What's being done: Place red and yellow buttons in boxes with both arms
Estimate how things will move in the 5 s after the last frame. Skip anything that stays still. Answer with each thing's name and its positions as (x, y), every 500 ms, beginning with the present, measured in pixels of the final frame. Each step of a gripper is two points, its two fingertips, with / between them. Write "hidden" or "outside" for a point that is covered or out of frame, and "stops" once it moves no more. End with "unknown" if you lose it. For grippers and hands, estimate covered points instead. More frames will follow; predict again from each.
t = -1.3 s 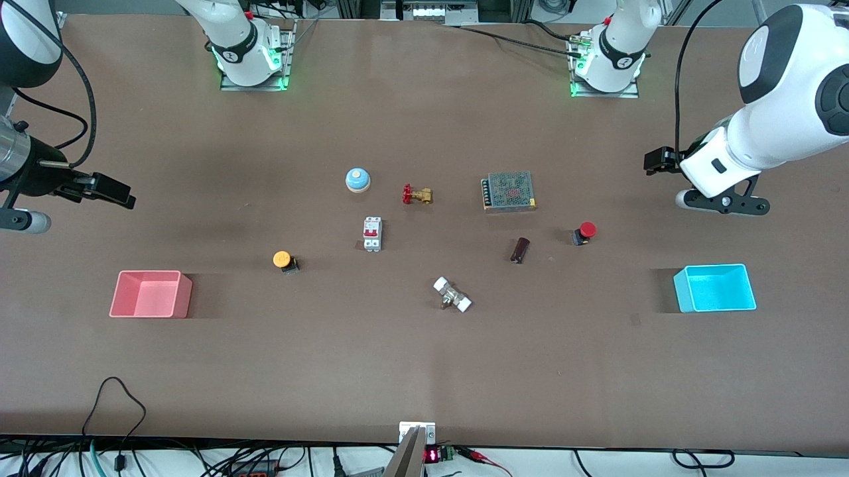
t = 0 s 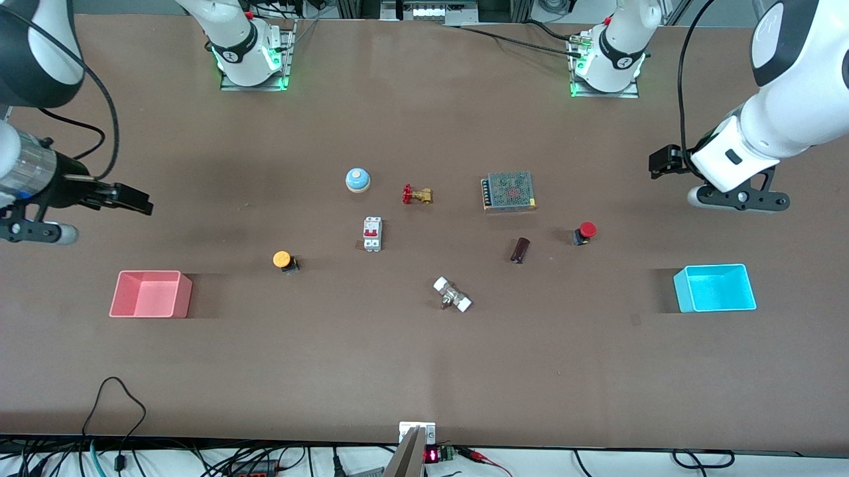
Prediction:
yellow push button: (285, 261) (285, 261) (285, 261) (285, 261) (285, 261) (285, 261) (285, 261) (285, 261) (283, 263) (244, 265) (163, 272)
red push button: (585, 233) (585, 233) (585, 233) (585, 233) (585, 233) (585, 233) (589, 236) (625, 238) (702, 263) (737, 285) (733, 290)
robot's left gripper: (653, 175)/(703, 180) (623, 216)/(666, 221) (581, 234)/(620, 237) (574, 233)/(609, 236) (569, 235)/(602, 237) (573, 237)/(591, 237) (578, 239)/(590, 239) (615, 240)/(629, 240) (713, 257)/(729, 258) (722, 293)/(736, 294) (728, 292)/(743, 292)
robot's right gripper: (102, 206)/(148, 210) (135, 228)/(181, 232) (196, 254)/(238, 257) (225, 263)/(264, 263) (243, 267)/(281, 262) (256, 268)/(293, 263) (264, 265)/(299, 258) (268, 265)/(298, 257) (277, 263)/(290, 260) (249, 269)/(264, 266) (151, 269)/(168, 268)

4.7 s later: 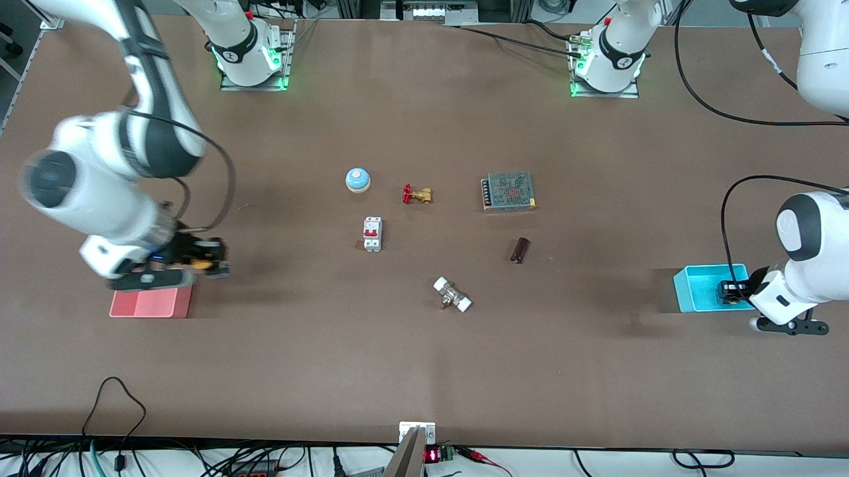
yellow push button: (208, 266) (125, 277) (134, 287) (143, 297) (146, 299) stops
red push button: (732, 293) (733, 288) (724, 286) (715, 285) stops
robot's left gripper: (721, 295)/(736, 296) (723, 290)/(737, 291) (712, 290)/(725, 291) (704, 286)/(719, 287) (702, 289)/(738, 291) (733, 286)/(773, 288) (740, 257)/(786, 262) (681, 222)/(729, 236) (691, 173)/(748, 186) (702, 187)/(757, 189) (705, 197)/(760, 199)
robot's right gripper: (200, 265)/(216, 263) (118, 275)/(134, 275) (115, 291)/(131, 291) (138, 298)/(153, 298) (142, 298)/(156, 298) (143, 296)/(156, 296) (142, 294)/(163, 295) (121, 290)/(159, 289) (99, 249)/(146, 246) (88, 199)/(138, 201) (90, 197)/(140, 199)

